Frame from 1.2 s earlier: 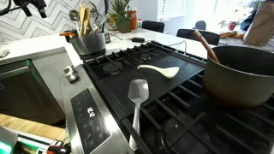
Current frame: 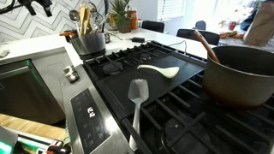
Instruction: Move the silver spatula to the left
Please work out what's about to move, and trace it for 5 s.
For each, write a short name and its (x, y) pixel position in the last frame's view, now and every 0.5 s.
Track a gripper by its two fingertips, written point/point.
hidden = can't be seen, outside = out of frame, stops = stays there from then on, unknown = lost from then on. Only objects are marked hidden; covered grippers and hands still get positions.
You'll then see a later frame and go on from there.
gripper: (50, 16)/(35, 16) (64, 16)/(47, 15) (76, 31)/(56, 30) (86, 48)/(63, 47) (91, 53)/(68, 51) (97, 48)/(79, 49) (111, 57)/(100, 60) (116, 78)/(110, 80) (118, 78)/(112, 79) (123, 78)/(119, 79) (132, 80)/(128, 80)

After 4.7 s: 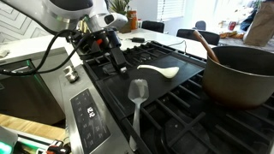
silver spatula: (137, 108) (137, 108) (137, 108) (138, 107) (139, 100) (139, 93) (138, 86) (137, 79) (134, 81) (131, 84) (131, 86)
gripper: (128, 78)/(123, 79) (136, 83)/(132, 83) (140, 86)/(138, 86) (143, 82)/(142, 82) (144, 77)/(144, 78) (145, 70)/(145, 70) (144, 64)/(144, 64) (141, 59)/(141, 59) (134, 59)/(133, 59) (131, 61)/(131, 62) (129, 59)/(128, 62)

